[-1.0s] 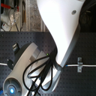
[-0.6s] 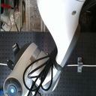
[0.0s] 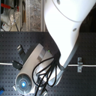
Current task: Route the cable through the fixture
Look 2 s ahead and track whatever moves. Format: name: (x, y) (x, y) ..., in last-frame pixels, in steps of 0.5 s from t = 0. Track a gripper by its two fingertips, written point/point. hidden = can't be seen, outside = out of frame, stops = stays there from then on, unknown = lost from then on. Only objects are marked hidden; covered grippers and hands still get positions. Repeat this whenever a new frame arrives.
robot gripper: (43, 66)/(44, 64) (42, 65)/(43, 63) (41, 66)/(42, 64) (40, 66)/(40, 64) (37, 66)/(37, 64)

